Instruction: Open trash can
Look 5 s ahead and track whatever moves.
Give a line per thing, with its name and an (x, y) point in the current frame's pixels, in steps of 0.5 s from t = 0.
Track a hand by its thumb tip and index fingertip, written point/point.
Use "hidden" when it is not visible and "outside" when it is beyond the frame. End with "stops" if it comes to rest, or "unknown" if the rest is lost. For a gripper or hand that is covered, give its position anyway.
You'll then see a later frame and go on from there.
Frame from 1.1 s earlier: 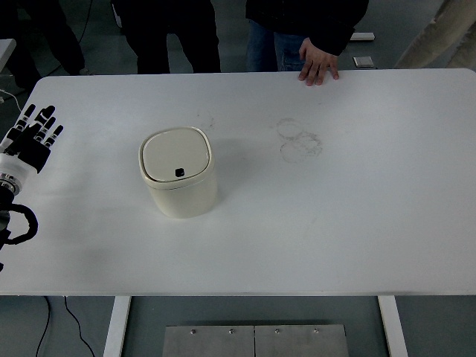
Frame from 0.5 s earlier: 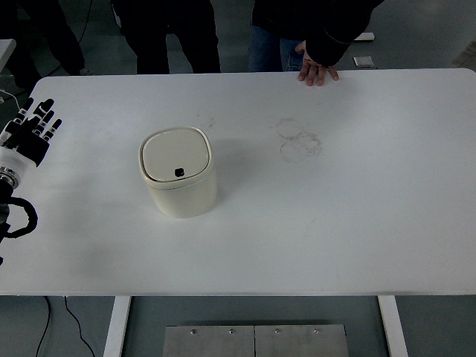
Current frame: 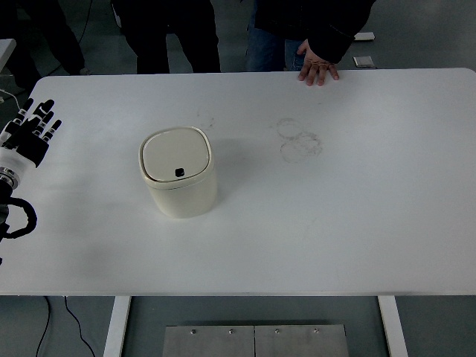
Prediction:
left black and white robot hand: (52, 101)/(31, 100) (40, 99)/(19, 97) (53, 94)/(32, 86) (81, 98)/(63, 70) (105, 113)/(99, 77) (127, 130)/(134, 88) (147, 148)/(164, 100) (156, 167)/(177, 119) (164, 186)/(189, 138) (164, 196)/(189, 150) (166, 199)/(190, 153)

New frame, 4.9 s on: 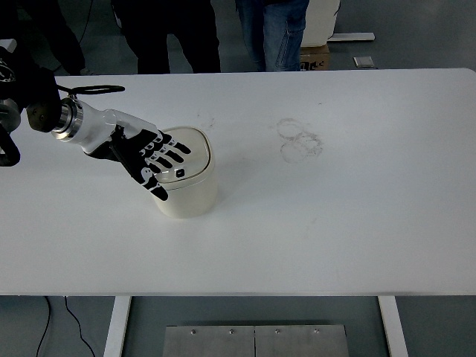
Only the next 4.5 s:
cream lidded trash can: (178, 172) (179, 172) (178, 164) (177, 157) stops
left black and white robot hand: (166, 199)/(190, 152) (166, 199)/(190, 153) (161, 160)/(180, 113) (148, 101)/(152, 55) (123, 69)/(112, 31) (95, 77)/(83, 53) (68, 85)/(55, 75) (51, 91)/(37, 90) (49, 95)/(34, 93) (48, 97)/(33, 95)

